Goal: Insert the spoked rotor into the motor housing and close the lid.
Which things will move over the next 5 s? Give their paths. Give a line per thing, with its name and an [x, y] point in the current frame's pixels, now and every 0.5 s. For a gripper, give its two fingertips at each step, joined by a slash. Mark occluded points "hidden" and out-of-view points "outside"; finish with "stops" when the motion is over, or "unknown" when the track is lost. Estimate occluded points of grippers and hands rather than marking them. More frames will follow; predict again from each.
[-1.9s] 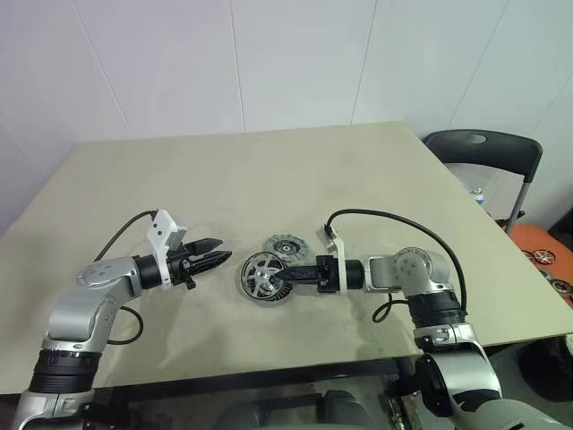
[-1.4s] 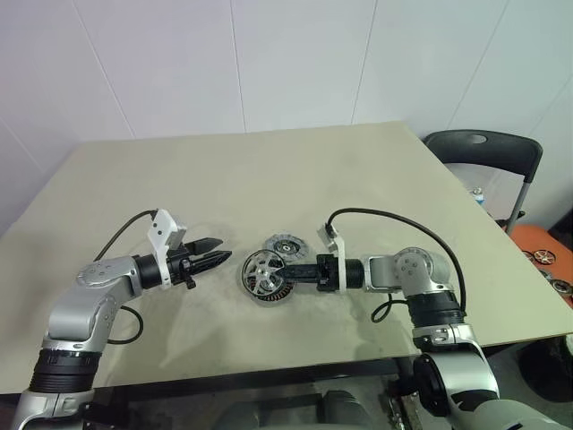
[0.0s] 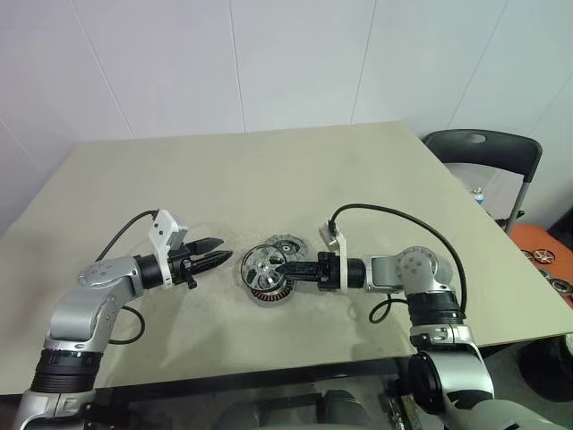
spoked rotor: [264, 269] [261, 277] [259, 285] [259, 286] [258, 287] [258, 287] [258, 287] [258, 287] [256, 282] stops
left gripper: [224, 241]/[233, 252] [224, 240]/[234, 251] [224, 239]/[234, 251] [224, 239]/[233, 250] [223, 238]/[233, 250] [223, 239]/[232, 251] [223, 241]/[232, 253] [228, 242]/[237, 254] [233, 241]/[242, 253] [235, 239]/[244, 251] [238, 239]/[247, 251]
right gripper: [275, 270]/[270, 262] [273, 274]/[269, 263] [274, 276]/[269, 263] [276, 273]/[265, 263] [279, 268]/[265, 263] [277, 280]/[269, 275] [271, 297]/[272, 288] [270, 297]/[272, 288] [272, 291]/[275, 285] [266, 274]/[270, 271] [258, 271]/[262, 266]

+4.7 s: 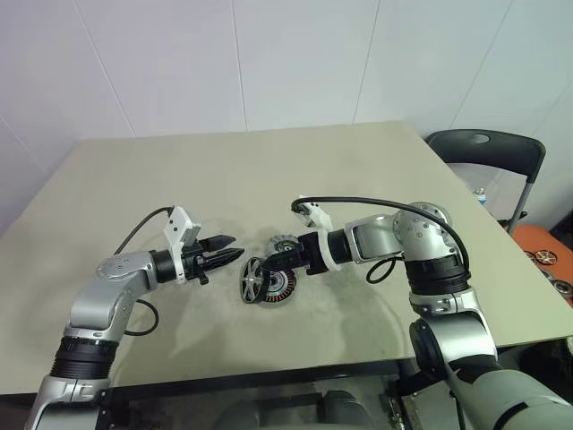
spoked rotor: [255, 280] [253, 280] [252, 280] [261, 269] [269, 257] [260, 266] [264, 272] stops
left gripper: [236, 238]/[245, 250] [239, 240]/[248, 252] [238, 245]/[247, 256] [239, 241]/[247, 253] [239, 238]/[247, 249] [237, 238]/[246, 250] [233, 240]/[242, 253] [230, 254]/[236, 272] [228, 250]/[234, 273] [221, 237]/[232, 270] [222, 248]/[235, 274]
right gripper: [261, 266]/[266, 263] [255, 275]/[260, 268] [252, 277]/[255, 271] [252, 265]/[255, 262] [252, 254]/[255, 252] [261, 249]/[264, 247] [271, 238]/[274, 236] [273, 237]/[277, 235] [273, 244]/[277, 241] [273, 249]/[277, 245] [280, 260]/[275, 250]

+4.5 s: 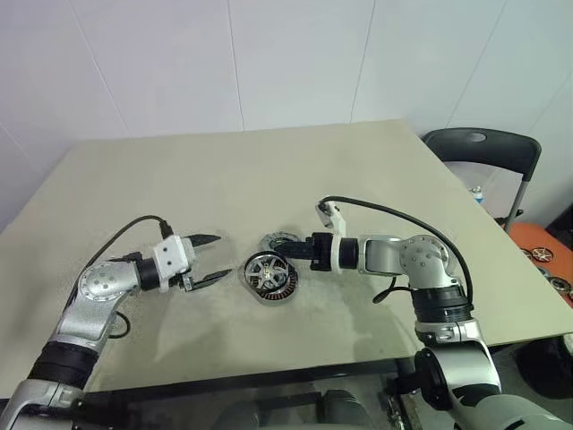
spoked rotor: [267, 272] [266, 272] [266, 272] [266, 272] [266, 272] [266, 272] [266, 272] [262, 271] [262, 271] [260, 268] [257, 263]
left gripper: [221, 237]/[232, 270] [222, 248]/[235, 274] [224, 259]/[238, 278] [224, 263]/[239, 280] [224, 263]/[240, 282] [225, 261]/[242, 280] [224, 264]/[242, 282] [224, 264]/[242, 282] [224, 264]/[242, 281] [222, 262]/[241, 280] [221, 259]/[241, 277]
right gripper: [273, 249]/[277, 245] [280, 260]/[275, 250] [287, 272]/[274, 254] [289, 274]/[277, 258] [291, 275]/[282, 264] [289, 279]/[279, 266] [285, 284]/[278, 271] [280, 283]/[274, 274] [277, 283]/[272, 276] [272, 284]/[269, 278] [264, 279]/[264, 273]

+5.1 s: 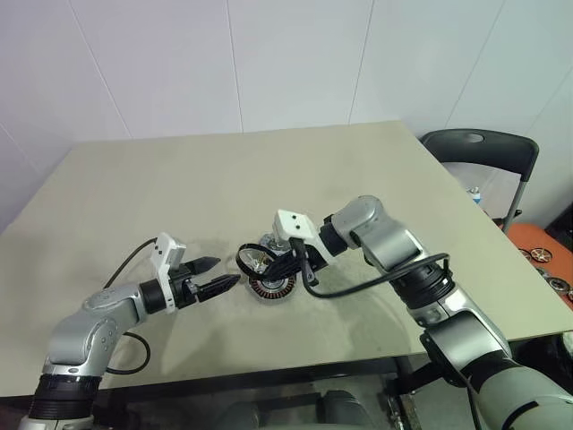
spoked rotor: [257, 262] [249, 243] [236, 263] [214, 266] [192, 268] stops
left gripper: [221, 259]/[241, 276] [219, 258]/[239, 275] [207, 248]/[227, 267] [190, 227]/[211, 251] [173, 207]/[195, 235] [171, 217]/[186, 250] [173, 255]/[182, 290] [183, 258]/[190, 293] [192, 260]/[198, 297] [192, 264]/[197, 295] [190, 267]/[194, 291]
right gripper: [262, 278]/[263, 272] [250, 228]/[254, 229] [252, 225]/[257, 228] [250, 239]/[255, 241] [248, 254]/[252, 254] [250, 259]/[253, 259] [253, 262]/[257, 261] [255, 264]/[258, 263] [257, 267]/[260, 264] stops

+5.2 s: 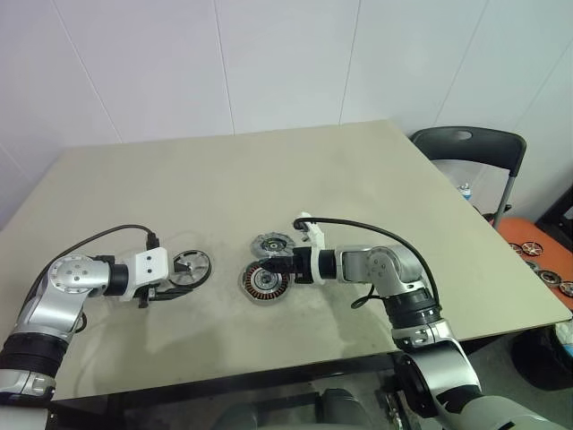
spoked rotor: [190, 270] [189, 269] [186, 268] [192, 247] [219, 231] [243, 255] [252, 261] [261, 268] [268, 269] [275, 269] [275, 268]
left gripper: [190, 268]/[193, 289] [190, 275]/[193, 289] [190, 281]/[193, 288] [200, 264]/[204, 270] [224, 248]/[228, 257] [242, 271]/[245, 280] [250, 276]/[253, 286] [258, 282]/[260, 291] [265, 283]/[266, 293] [273, 282]/[273, 292] [276, 277]/[272, 289]
right gripper: [260, 265]/[263, 263] [261, 266]/[264, 264] [262, 266]/[265, 265] [262, 268]/[266, 266] [277, 268]/[281, 266] [304, 270]/[308, 269] [303, 274]/[307, 272] [301, 278]/[306, 276] stops

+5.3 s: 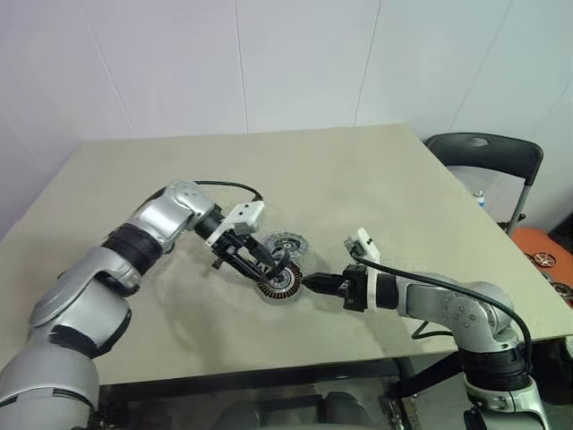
spoked rotor: [272, 265] [262, 276] [261, 278] [261, 278] [259, 278] [260, 269] stops
left gripper: [277, 266]/[269, 282] [245, 253]/[242, 267] [232, 257]/[234, 269] [223, 263]/[228, 274] [220, 257]/[226, 267] [217, 255]/[224, 265] stops
right gripper: [301, 281]/[305, 279] [292, 281]/[296, 277] [289, 273]/[292, 264] [287, 255]/[286, 229] [278, 266]/[269, 247] [271, 280]/[257, 266] [277, 282]/[261, 266] [277, 280]/[258, 265] [272, 276]/[256, 260] [267, 275]/[255, 261] [265, 271]/[259, 263]

